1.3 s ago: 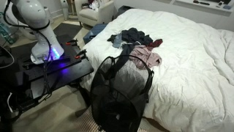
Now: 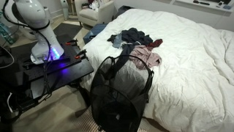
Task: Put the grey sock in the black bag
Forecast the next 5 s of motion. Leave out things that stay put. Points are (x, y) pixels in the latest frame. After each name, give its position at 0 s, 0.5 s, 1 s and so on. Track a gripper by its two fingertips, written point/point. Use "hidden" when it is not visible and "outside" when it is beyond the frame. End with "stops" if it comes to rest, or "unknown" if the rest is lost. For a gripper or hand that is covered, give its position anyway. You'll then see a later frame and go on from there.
gripper: outside (108, 2)/outside (113, 12)/(114, 9) (115, 22)/(113, 20) (115, 29)/(113, 26) (116, 32)/(114, 29) (116, 36)/(114, 33) (115, 40)/(113, 36) (115, 41)/(114, 37) (117, 43)/(116, 39) (119, 41)/(118, 39)

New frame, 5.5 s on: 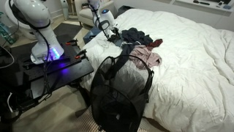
grey sock: (118, 41) (119, 37) (119, 34) (119, 30) (118, 25) (119, 22) (123, 21) (128, 20) (126, 21) (121, 29) (124, 41)
gripper: (120, 39)/(120, 38) (122, 36)/(122, 35) (122, 31)/(122, 30) (121, 26)/(121, 26) (120, 23)/(120, 23) (122, 19)/(122, 19) (127, 18)/(127, 18) (132, 17)/(132, 17) (131, 17)/(131, 17) (127, 25)/(127, 25) (127, 39)/(127, 39)

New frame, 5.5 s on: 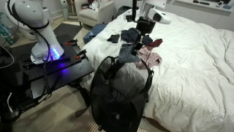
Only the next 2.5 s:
grey sock: (128, 55) (132, 61) (129, 87) (124, 110) stops
gripper: (134, 55)/(134, 54) (139, 62)/(139, 62) (139, 65)/(138, 63) (140, 65)/(139, 59) (147, 57)/(144, 51) (151, 42)/(148, 38)

